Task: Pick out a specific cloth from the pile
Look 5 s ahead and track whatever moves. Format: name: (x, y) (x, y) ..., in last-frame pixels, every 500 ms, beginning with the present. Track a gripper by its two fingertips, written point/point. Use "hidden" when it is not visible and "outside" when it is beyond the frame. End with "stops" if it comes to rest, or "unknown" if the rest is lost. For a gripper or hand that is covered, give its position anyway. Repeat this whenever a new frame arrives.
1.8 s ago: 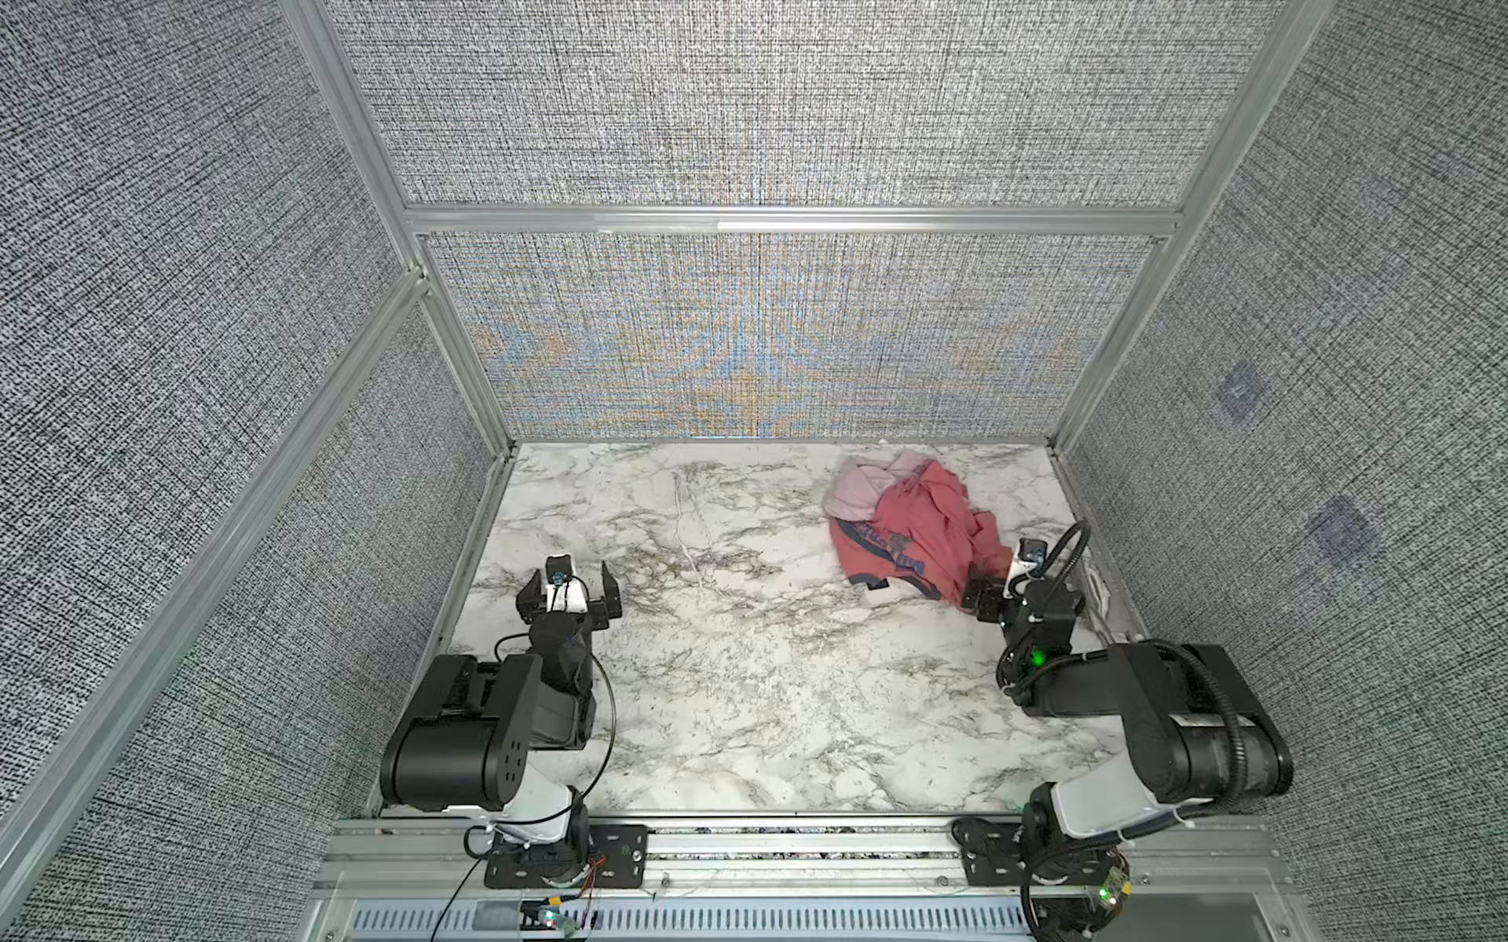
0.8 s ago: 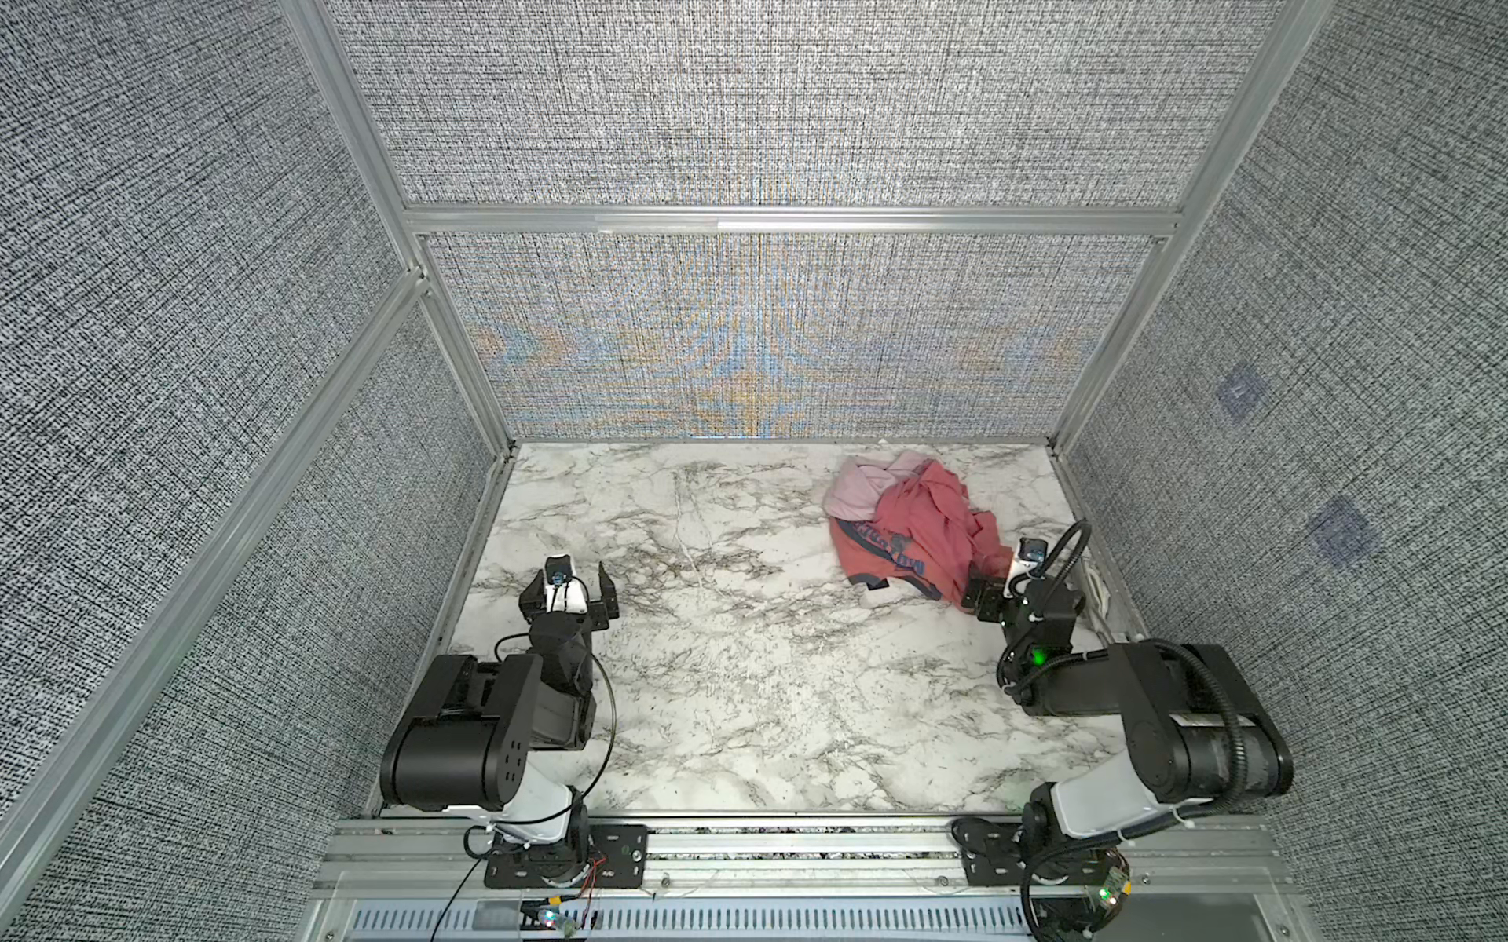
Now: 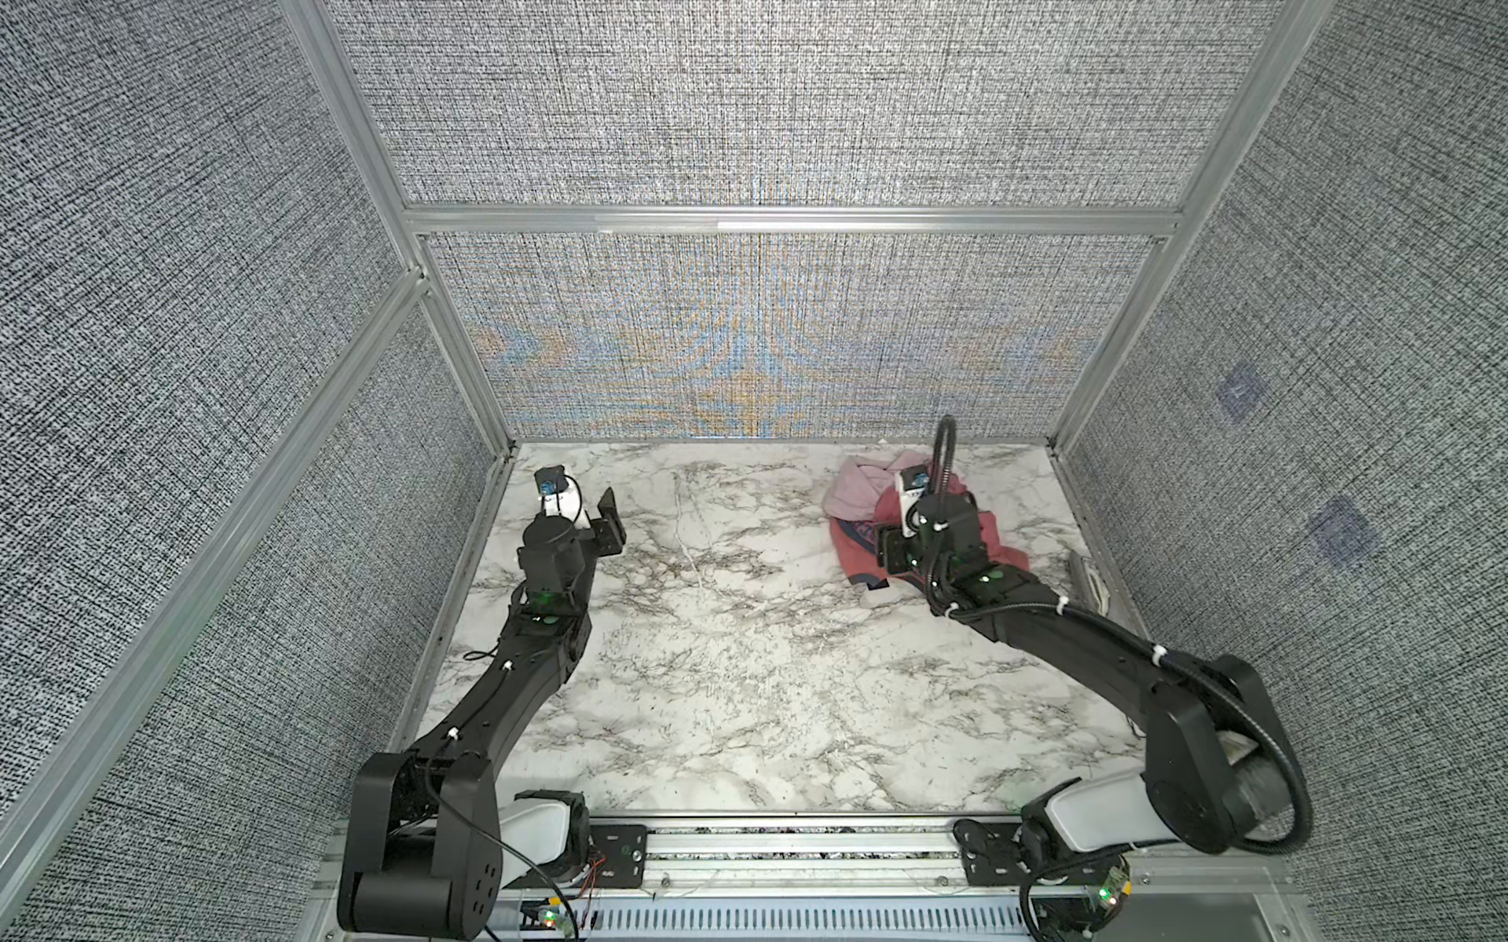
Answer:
red shirt with gray trim: (905, 544) (905, 544) (905, 544) (910, 543) (920, 546) (933, 521) (939, 465) (906, 447) (848, 483) (790, 537) (732, 593)
left gripper: (565, 490)/(610, 485) (599, 502)/(632, 495) (602, 509)/(632, 500) (602, 508)/(632, 499) (601, 504)/(632, 496) (598, 493)/(633, 486) (592, 480)/(632, 473) (582, 470)/(624, 462) (550, 466)/(596, 454) (527, 475)/(575, 461) (517, 490)/(566, 476)
right gripper: (881, 539)/(909, 535) (851, 575)/(874, 568) (855, 579)/(866, 575) (871, 552)/(880, 550) (897, 503)/(904, 500) (934, 398)/(939, 395) (959, 286)/(964, 280) (960, 229)/(967, 222) (856, 266)/(862, 259) (728, 357)/(732, 350) (627, 458)/(630, 451)

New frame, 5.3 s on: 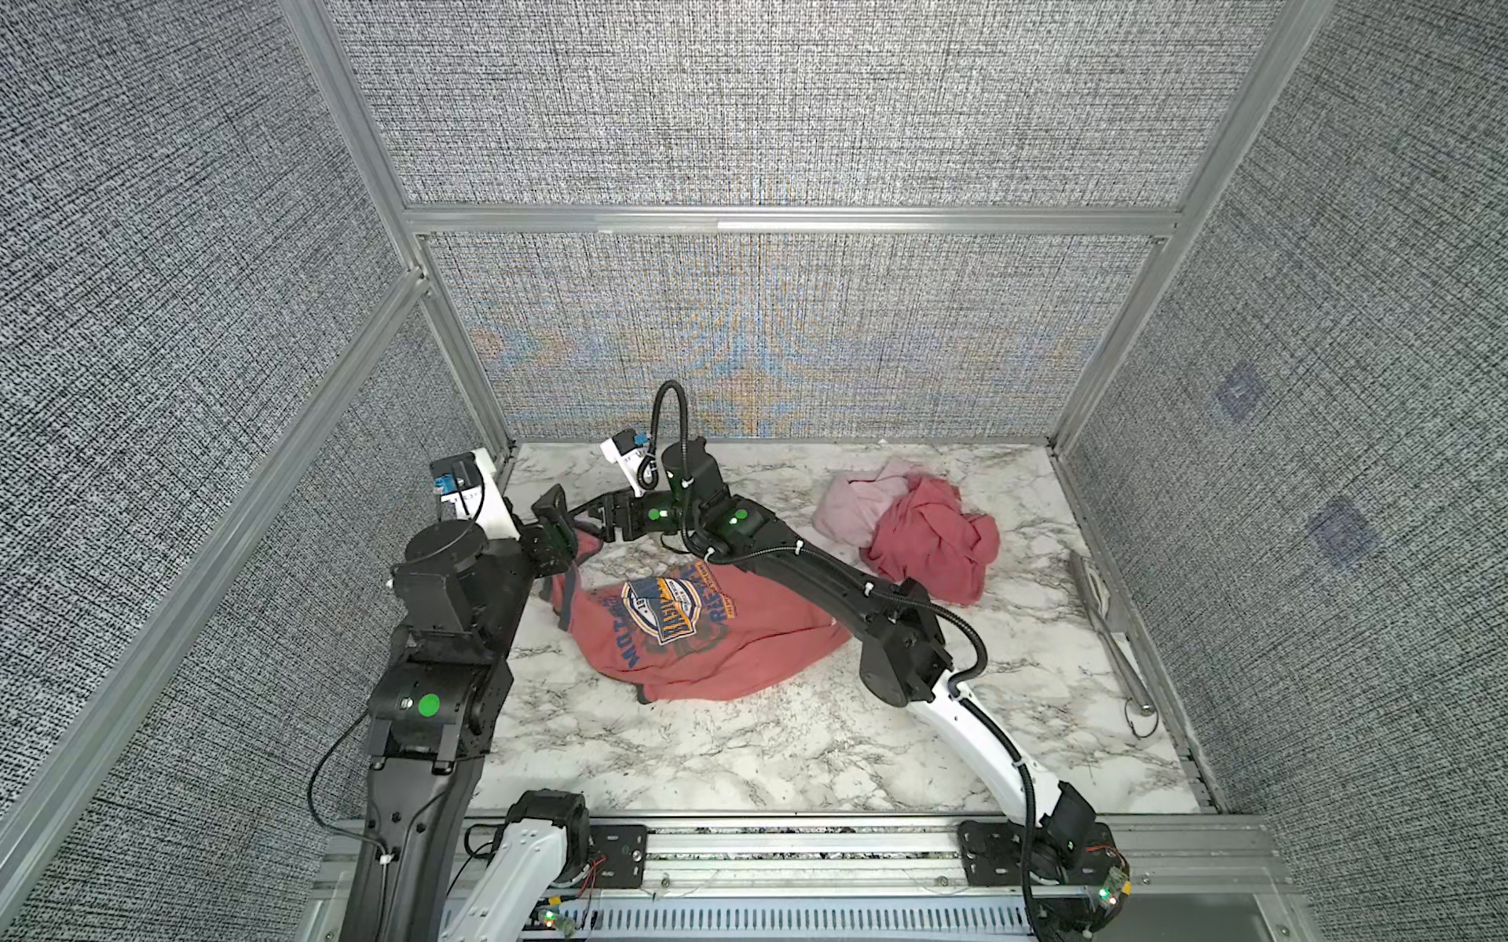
red shirt with gray trim: (697, 626) (697, 626) (697, 626) (697, 619) (697, 617) (719, 612) (686, 603) (653, 593) stops
left gripper: (511, 499)/(561, 485) (663, 551)/(696, 543) (815, 603)/(832, 601) (829, 641)/(848, 645) (834, 645)/(841, 648) (825, 553)/(832, 556) (696, 555)/(703, 556) (568, 556)/(575, 556) (547, 597)/(557, 592) (564, 599)/(586, 585) (672, 596)/(696, 595)
right gripper: (565, 518)/(568, 511) (734, 533)/(736, 515) (902, 549)/(905, 518) (909, 565)/(909, 535) (905, 563)/(907, 535) (909, 553)/(909, 525) (902, 543)/(902, 516) (895, 532)/(895, 506) stops

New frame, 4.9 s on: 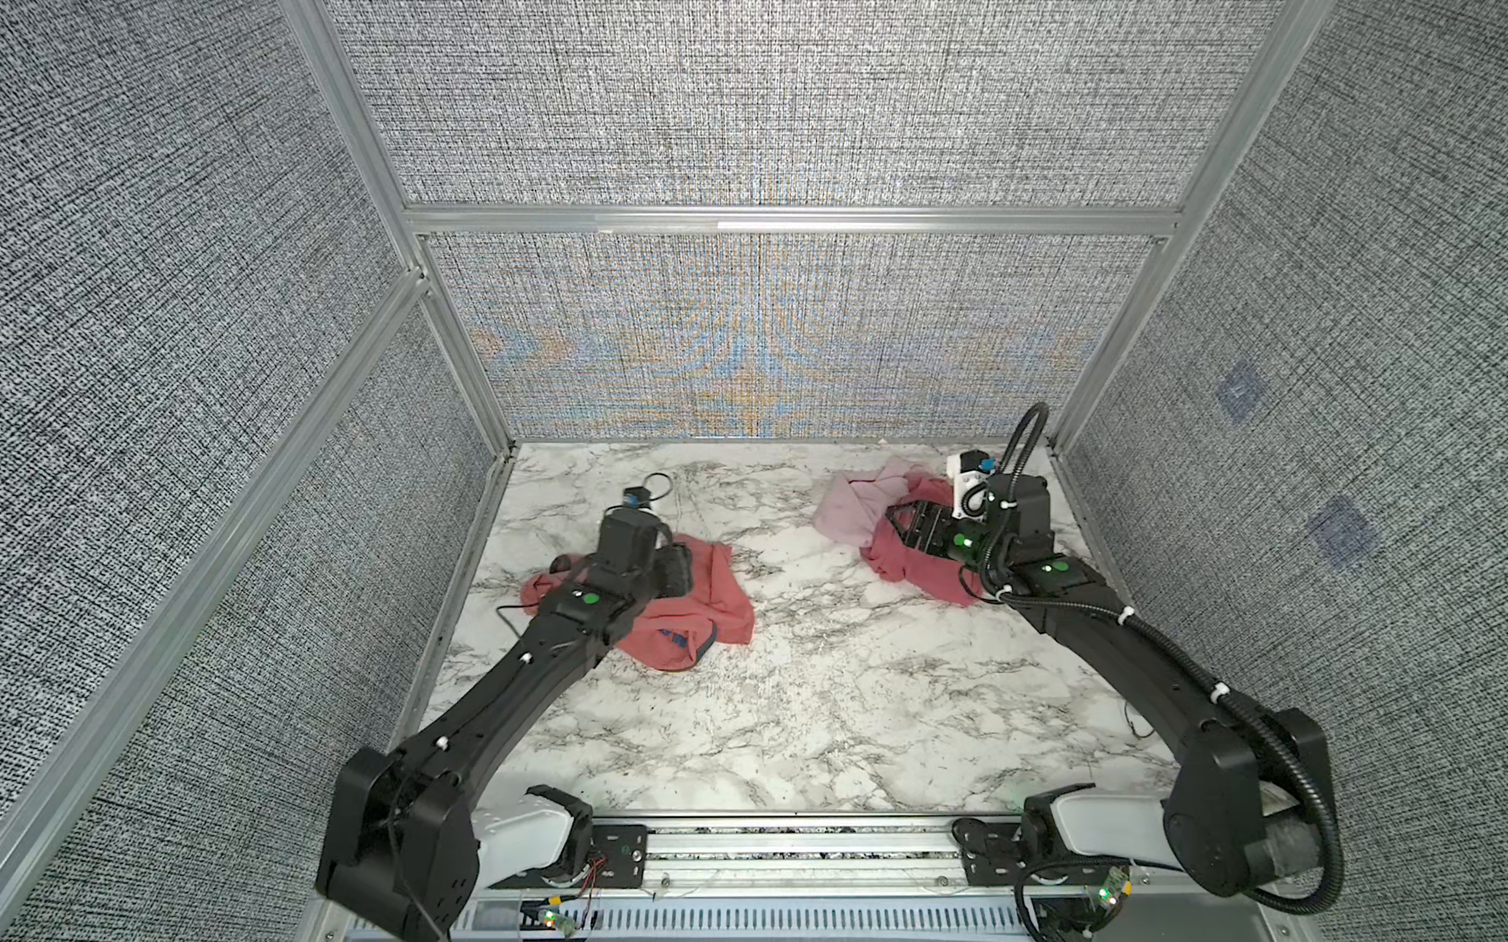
left gripper: (662, 591)/(686, 589) (712, 618)/(736, 618) (742, 636)/(766, 641) (752, 620)/(759, 622) (729, 566)/(736, 566) (618, 581)/(625, 581) (566, 627)/(576, 623) (572, 622)/(602, 609) (653, 632)/(682, 632) (693, 639)/(719, 639) (695, 645)/(721, 645)

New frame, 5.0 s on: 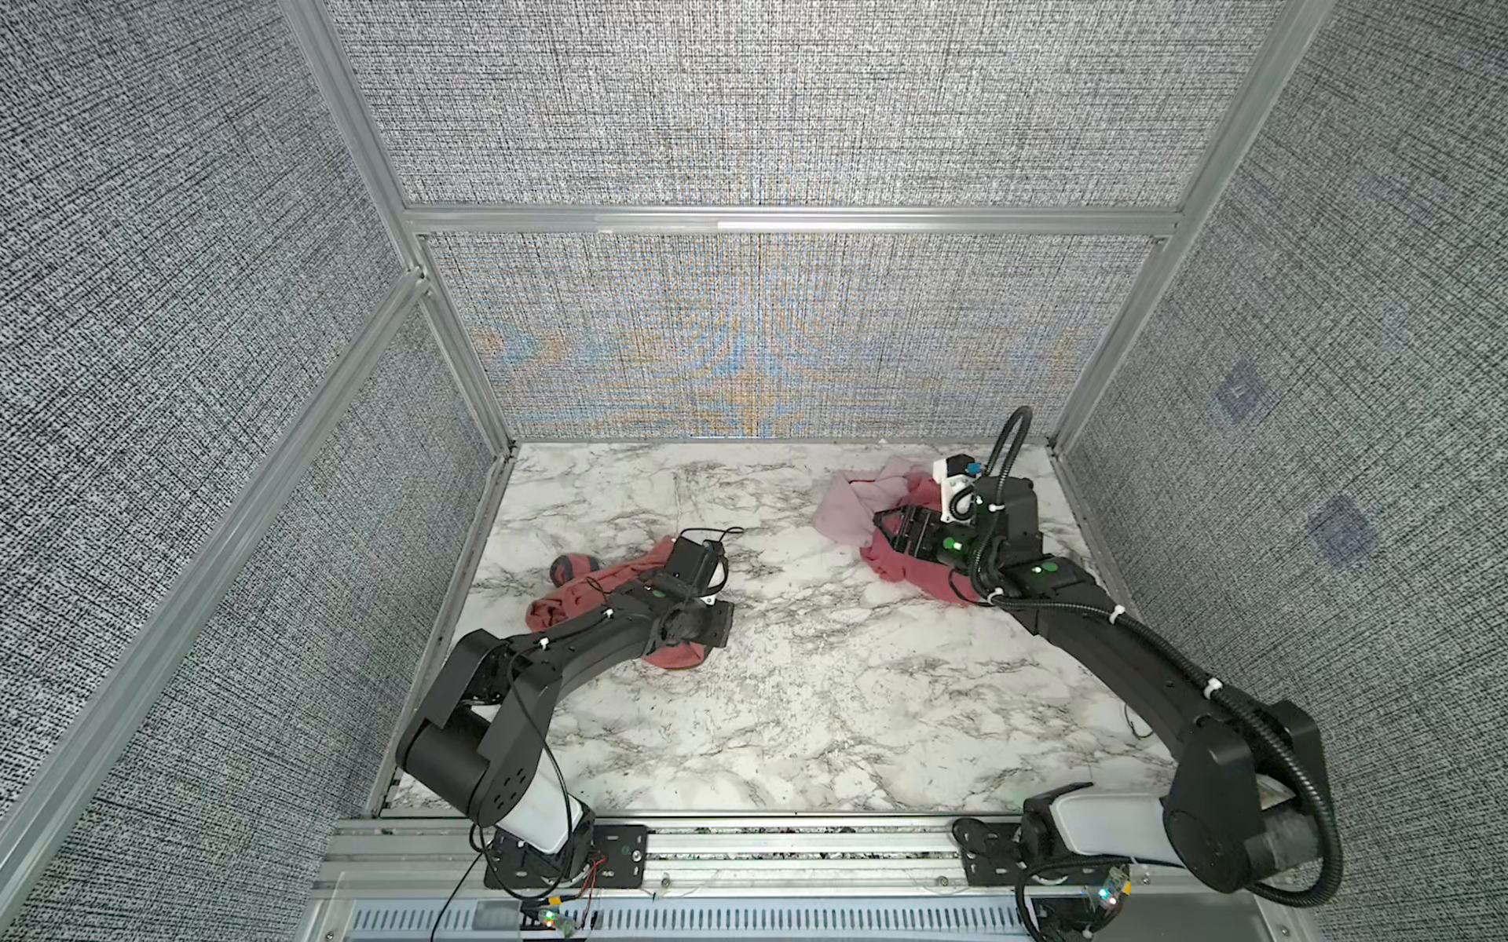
red shirt with gray trim: (629, 603) (629, 602) (630, 601) (628, 601) (615, 603) (613, 603) (613, 603) (613, 601) (608, 587) (587, 553) (584, 537)
left gripper: (695, 645)/(721, 645) (703, 648)/(710, 650) (697, 622)/(704, 622) (648, 565)/(655, 565) (590, 590)/(598, 589) (586, 592)/(595, 590) (580, 601)/(603, 590) (615, 615)/(643, 605) (630, 607)/(658, 595) (610, 558)/(636, 546) (589, 563)/(620, 553)
right gripper: (877, 532)/(879, 509) (877, 534)/(879, 511) (877, 532)/(879, 509) (877, 533)/(879, 509) (876, 532)/(878, 509) (875, 526)/(877, 502) (877, 522)/(879, 498) (877, 528)/(880, 505) (874, 530)/(876, 507) (884, 520)/(886, 497) (973, 551)/(992, 537)

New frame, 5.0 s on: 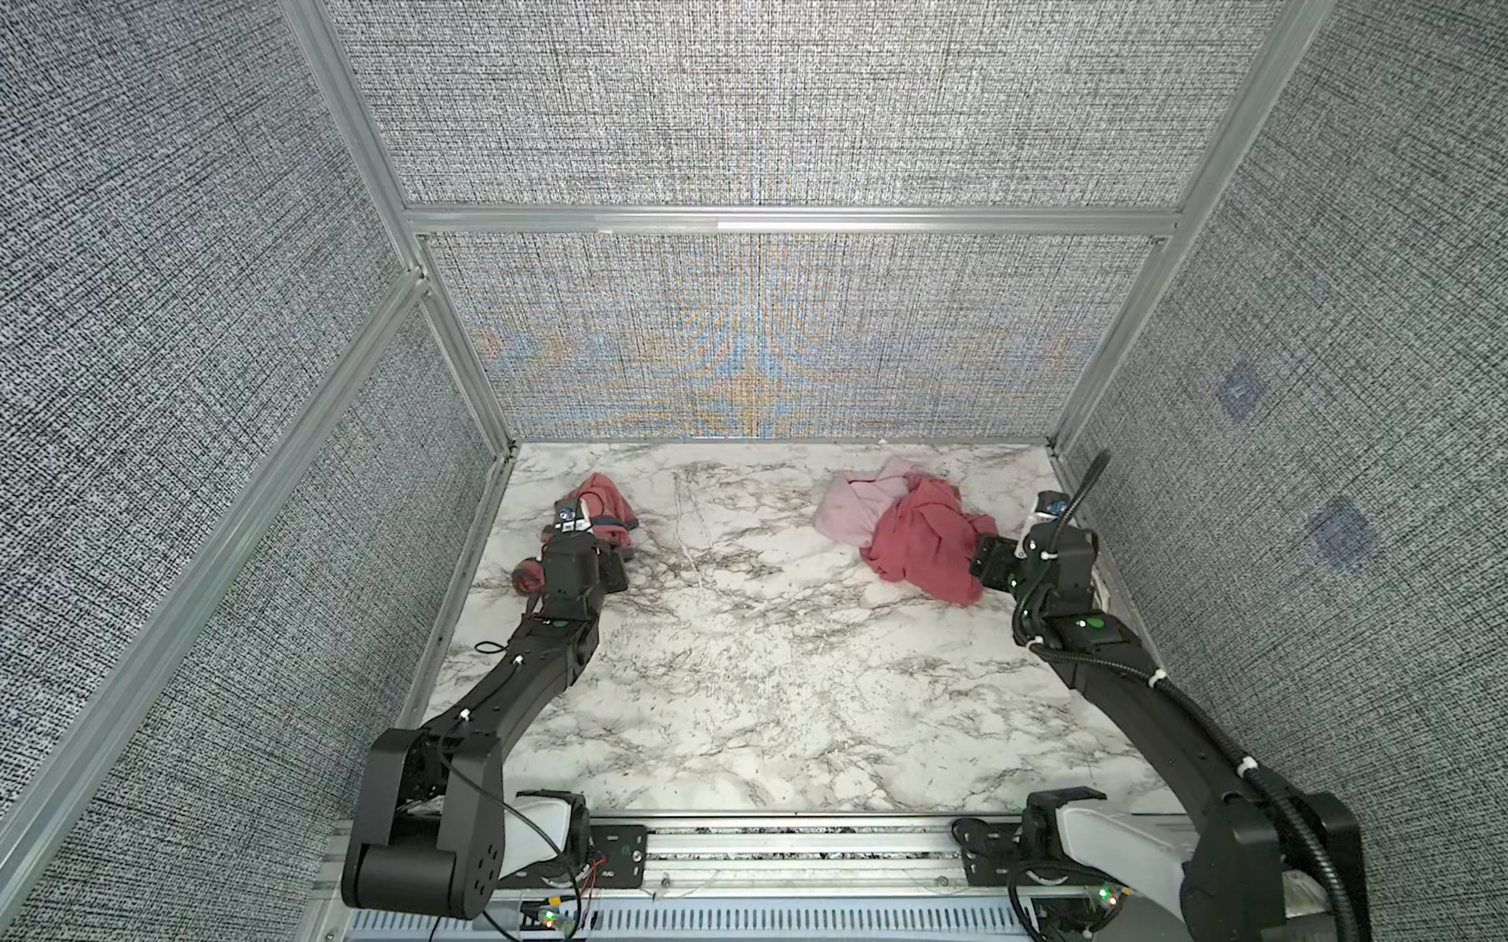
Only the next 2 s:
left gripper: (589, 563)/(620, 553) (565, 579)/(603, 572) (549, 582)/(605, 577) (535, 574)/(609, 569) (535, 572)/(613, 568)
right gripper: (973, 551)/(992, 537) (978, 586)/(1018, 582) (971, 578)/(1027, 576) (970, 567)/(1035, 567) (966, 563)/(1037, 565)

